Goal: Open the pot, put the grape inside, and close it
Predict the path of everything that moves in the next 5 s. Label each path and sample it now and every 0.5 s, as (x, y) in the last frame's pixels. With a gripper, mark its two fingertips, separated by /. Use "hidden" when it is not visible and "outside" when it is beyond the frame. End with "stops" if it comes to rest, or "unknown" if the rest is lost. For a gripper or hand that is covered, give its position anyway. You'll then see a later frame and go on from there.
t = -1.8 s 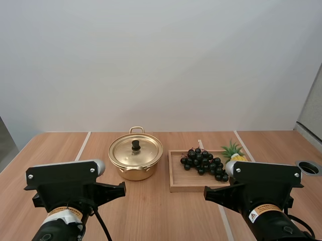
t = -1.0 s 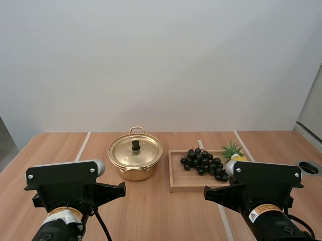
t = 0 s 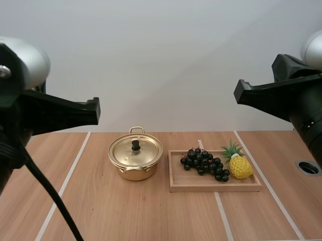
robot's left gripper: (36, 62)/(36, 62) (57, 33)/(57, 33) (76, 8)/(76, 8) (58, 10)/(96, 15) (67, 21)/(101, 39) (104, 79)/(118, 103) (118, 111)/(123, 132) (126, 108)/(129, 125) (133, 122)/(133, 138) (132, 123)/(133, 139) (132, 131)/(133, 146)
robot's right gripper: (282, 61)/(282, 61) (281, 20)/(281, 20) (252, 24)/(252, 24) (237, 34)/(269, 34) (230, 69)/(263, 58) (219, 109)/(243, 89) (221, 110)/(244, 90) (215, 109)/(239, 89) (227, 111)/(250, 89) stops

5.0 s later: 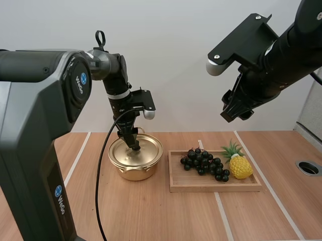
gold pot lid with black knob: (136, 150) (136, 150) (136, 150) (136, 150) (135, 143) (129, 66) hidden hidden hidden hidden hidden
robot's left gripper: (132, 131)/(133, 146) (134, 133)/(137, 148) (135, 141)/(137, 155) (135, 145)/(136, 151) (134, 138)/(135, 143) (125, 60)/(129, 68) outside outside outside outside outside
robot's right gripper: (227, 111)/(250, 89) (227, 111)/(250, 89) (227, 111)/(250, 89) (227, 111)/(250, 89) (226, 111)/(249, 89) (226, 111)/(249, 89) (216, 110)/(239, 89) (213, 118)/(233, 99) (209, 141)/(220, 124) (208, 159)/(213, 143) (206, 172)/(210, 157)

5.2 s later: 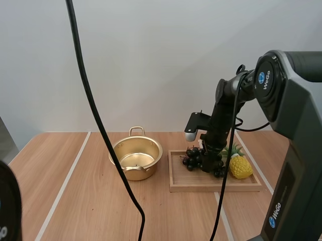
bunch of dark grapes: (204, 162) (205, 160) (206, 160) (207, 148) (193, 138) (168, 134) (143, 131) (133, 139) (134, 148) (134, 152) (135, 156)
robot's right gripper: (205, 172)/(209, 157) (204, 172)/(208, 157) (205, 168)/(207, 159) (207, 157)/(209, 150) (202, 129)/(206, 122) (166, 122)/(168, 115) (136, 124)/(138, 119) (134, 144)/(136, 139) (135, 154)/(137, 150) (140, 159)/(141, 155) (141, 164)/(142, 160)

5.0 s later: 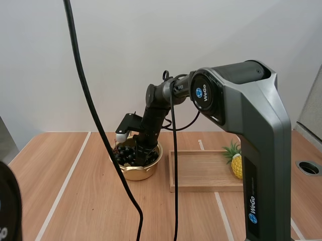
gold pot lid with black knob: hidden hidden hidden hidden hidden hidden hidden hidden (110, 27) (119, 57) (131, 96)
robot's left gripper: outside outside outside outside outside outside outside outside (97, 1)/(107, 6) (111, 67)/(119, 71) (125, 94)/(130, 99)
robot's right gripper: (141, 164)/(142, 160) (139, 169)/(145, 155) (134, 143)/(142, 127) (155, 105)/(168, 89) (186, 74)/(203, 52) (203, 124)/(222, 95) (220, 139)/(221, 138) (213, 138)/(213, 138) (214, 137)/(214, 137) stops

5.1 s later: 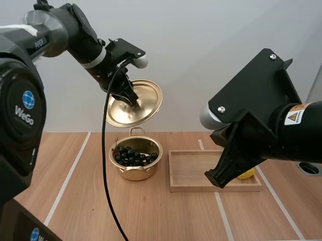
gold pot lid with black knob: (133, 103) (133, 121) (136, 134) (138, 143) (136, 143) (137, 146) (137, 147) (137, 147) stops
robot's left gripper: (128, 98)/(133, 103) (129, 117)/(134, 121) (127, 135)/(132, 138) (135, 138)/(139, 143) (133, 138)/(136, 143) (135, 139)/(139, 144) (135, 141)/(139, 145) (135, 145)/(139, 150) (135, 145)/(139, 149) (135, 145)/(139, 149) (132, 138)/(142, 150)

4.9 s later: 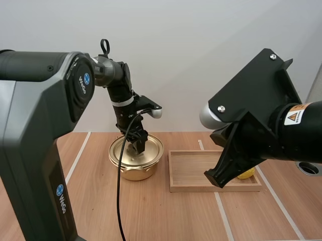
robot's left gripper: (132, 141)/(142, 152) (130, 101)/(143, 115) (116, 24)/(137, 44) outside outside outside (57, 63)/(57, 63) (76, 110)/(76, 110) (91, 148)/(91, 148) (95, 172)/(95, 172) (95, 172)/(95, 172)
robot's right gripper: (215, 137)/(215, 137) (215, 137)/(215, 137) (221, 134)/(221, 134) (238, 88)/(238, 88) (264, 60)/(264, 60) (303, 54)/(303, 54) (278, 73)/(278, 73) (254, 113)/(254, 113) (237, 164)/(237, 164) (238, 178)/(238, 178) (238, 179)/(238, 179)

